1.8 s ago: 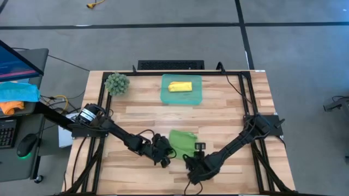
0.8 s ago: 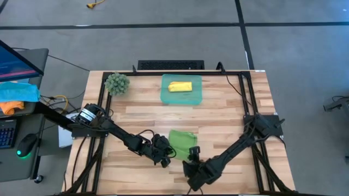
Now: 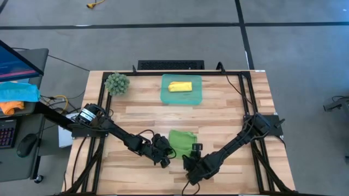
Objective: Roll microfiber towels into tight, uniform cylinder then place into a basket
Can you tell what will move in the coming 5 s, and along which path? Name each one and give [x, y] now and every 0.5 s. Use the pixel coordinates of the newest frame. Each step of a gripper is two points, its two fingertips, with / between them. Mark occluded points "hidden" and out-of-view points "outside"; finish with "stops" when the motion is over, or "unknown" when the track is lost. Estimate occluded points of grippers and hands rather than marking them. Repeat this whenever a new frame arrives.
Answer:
robot's left gripper: [169, 151]/[170, 153] [169, 150]/[170, 152] [169, 151]/[170, 153] [169, 151]/[169, 153] [169, 151]/[169, 153] [169, 151]/[169, 153] [165, 149]/[165, 151] [165, 158]/[164, 161] [166, 157]/[164, 164] [167, 153]/[166, 158] [168, 149]/[166, 155]
robot's right gripper: [189, 160]/[190, 154] [189, 158]/[189, 157] [189, 160]/[189, 155] [188, 159]/[188, 151] [188, 155]/[188, 148] stops

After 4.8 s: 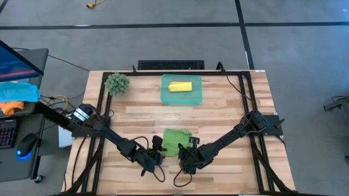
green microfiber towel: [177, 143] [177, 144] [176, 146] [170, 156] [168, 155] [166, 151] [164, 148] stops
robot's left gripper: [167, 151]/[166, 157] [168, 146]/[166, 152] [164, 151]/[164, 152] [155, 161]/[155, 162] [154, 159]/[154, 159] [152, 156]/[152, 157] [151, 156]/[151, 156] [152, 157]/[153, 157] [151, 156]/[154, 158] [148, 152]/[150, 157] [154, 152]/[154, 159]
robot's right gripper: [187, 154]/[187, 153] [187, 154]/[187, 153] [185, 164]/[185, 163] [180, 175]/[180, 174] [179, 173]/[179, 172] [177, 163]/[177, 162] [175, 153]/[175, 153] stops

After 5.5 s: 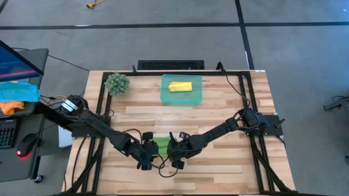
robot's left gripper: [158, 149]/[158, 156] [155, 150]/[155, 156] [151, 148]/[152, 155] [157, 153]/[156, 160] [157, 154]/[157, 161] [159, 153]/[159, 158] [155, 149]/[156, 154] [153, 151]/[154, 155] stops
robot's right gripper: [176, 152]/[177, 151] [176, 152]/[177, 152] [176, 152]/[177, 152] [176, 152]/[176, 152] [176, 152]/[177, 152] [177, 152]/[177, 152] [177, 153]/[177, 152] [176, 154]/[176, 153] [175, 154]/[176, 152] [180, 149]/[180, 146] [176, 166]/[175, 164]

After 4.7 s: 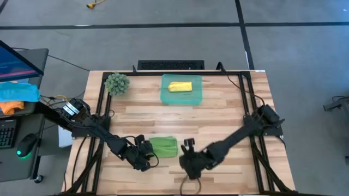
green microfiber towel: [162, 147] [162, 147] [162, 146] [161, 145] [161, 144] [161, 145] [162, 145] [162, 144] [162, 144] [162, 147] [161, 156]
robot's left gripper: [151, 152]/[152, 157] [151, 152]/[152, 156] [152, 152]/[153, 156] [152, 152]/[153, 156] [152, 152]/[152, 157] [151, 151]/[152, 159] [150, 152]/[150, 160] [152, 151]/[151, 159] [153, 146]/[152, 154] [153, 148]/[152, 152] [149, 160]/[149, 161]
robot's right gripper: [181, 156]/[181, 154] [174, 164]/[173, 161] [176, 163]/[171, 155] [174, 154]/[171, 145] [172, 148]/[172, 145] [172, 149]/[172, 148] [173, 151]/[173, 150] [172, 151]/[172, 150] [172, 152]/[172, 151] [172, 153]/[172, 153] [172, 172]/[172, 172]

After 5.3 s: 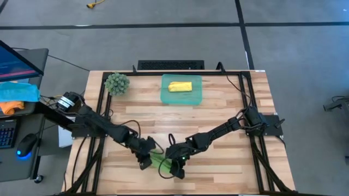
green microfiber towel: [161, 162] [160, 156] [159, 156] [158, 153] [158, 152] [157, 152] [157, 151] [156, 150] stops
robot's left gripper: [150, 162]/[150, 162] [148, 153]/[148, 153] [147, 153]/[147, 153] [147, 157]/[148, 157] [147, 157]/[148, 157] [148, 157]/[150, 159] [145, 149]/[146, 152] [150, 151]/[149, 156] [155, 151]/[154, 156] [150, 148]/[151, 153] [148, 149]/[148, 152]
robot's right gripper: [173, 178]/[173, 177] [172, 171]/[172, 171] [171, 168]/[171, 167] [171, 155]/[172, 155] [170, 149]/[171, 148] [170, 148]/[170, 148] [170, 148]/[170, 147] [170, 148]/[170, 147] [170, 148]/[170, 147] [168, 149]/[169, 148] [167, 151]/[168, 148]

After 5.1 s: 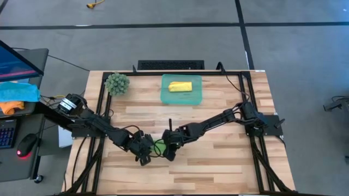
robot's left gripper: [148, 149]/[148, 152] [148, 150]/[149, 153] [148, 150]/[149, 153] [149, 150]/[150, 153] [149, 150]/[150, 153] [148, 150]/[149, 153] [150, 150]/[150, 153] [149, 150]/[150, 153] [143, 147]/[144, 150] [139, 141]/[140, 148] [123, 136]/[125, 143]
robot's right gripper: [167, 151]/[168, 148] [175, 146]/[176, 142] [185, 149]/[186, 146] [172, 149]/[173, 144] [164, 146]/[166, 139] [164, 148]/[166, 140] [165, 153]/[167, 146] [167, 150]/[167, 150] stops

